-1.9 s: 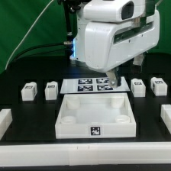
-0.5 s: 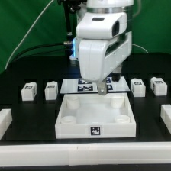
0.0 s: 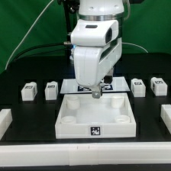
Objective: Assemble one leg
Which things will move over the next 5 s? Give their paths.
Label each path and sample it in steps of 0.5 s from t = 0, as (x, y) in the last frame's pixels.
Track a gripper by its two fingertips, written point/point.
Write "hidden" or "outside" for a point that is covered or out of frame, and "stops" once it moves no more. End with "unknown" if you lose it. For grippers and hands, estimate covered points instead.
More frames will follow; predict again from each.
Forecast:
white square tabletop: (95, 116) (95, 116) (95, 116) (97, 116) (99, 115) (100, 115) (100, 115) (114, 118) (126, 121) (133, 125) (133, 125)
gripper: (98, 96)/(107, 84) (96, 97)/(97, 86) (95, 97)/(93, 86) (96, 105)/(93, 93) (95, 102)/(94, 96) (94, 100)/(94, 99) (94, 100)/(94, 99) (108, 103)/(108, 101) (118, 105)/(118, 104) (125, 109)/(124, 108) (124, 112)/(122, 106)

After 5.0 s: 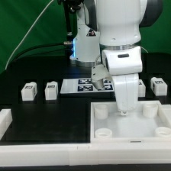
gripper: (124, 112)/(122, 106) (125, 116)/(122, 103) (122, 108)/(119, 96) (117, 86)/(117, 77) (113, 87)/(121, 78) (113, 85)/(135, 79) (134, 80)/(159, 76) (149, 78)/outside (145, 78)/(169, 74) (149, 76)/outside (150, 77)/outside

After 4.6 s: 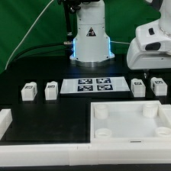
white table leg with tags: (159, 87) (159, 87) (159, 87) (159, 87) (159, 87) (159, 87) (159, 87) (159, 87) (161, 86) (161, 86) (155, 67)
gripper: (151, 77)/outside (150, 78)/outside (156, 78)/outside (153, 82)/outside (152, 82)/outside (153, 85)/outside (152, 86)/outside (152, 88)/outside (156, 89)/(169, 89) (158, 89)/(168, 89) (151, 69)/(162, 69)

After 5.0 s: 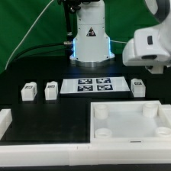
white table leg with tags: (155, 67) (156, 62) (156, 58) (158, 55) (161, 53) (160, 58) (160, 64) (160, 69) (164, 81) (163, 87) (164, 93)
gripper: (151, 69)/(162, 69) (148, 59)/(159, 59) (151, 60)/(162, 59) (154, 48)/(167, 46) (156, 50)/(169, 48) (155, 52)/(169, 50) (157, 56)/outside (154, 63)/(169, 60) (159, 73)/outside (158, 74)/outside (161, 84)/outside

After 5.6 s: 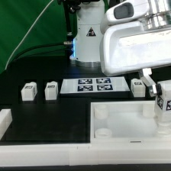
white table leg with tags: (167, 103) (168, 107) (168, 111) (167, 115) stops
gripper: (161, 94)/outside (159, 97)/outside (162, 100)/outside (160, 105)/outside (160, 107)/outside (151, 106)/outside (151, 98)/outside (148, 89)/outside (152, 89)/outside (151, 95)/outside (155, 103)/outside

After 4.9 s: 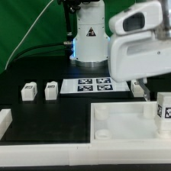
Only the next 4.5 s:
gripper: (154, 98)/outside (152, 108)/outside (157, 107)/outside (157, 107)/outside (156, 106)/outside (157, 105)/(169, 108) (164, 104)/outside (161, 102)/outside (158, 103)/outside (153, 107)/outside

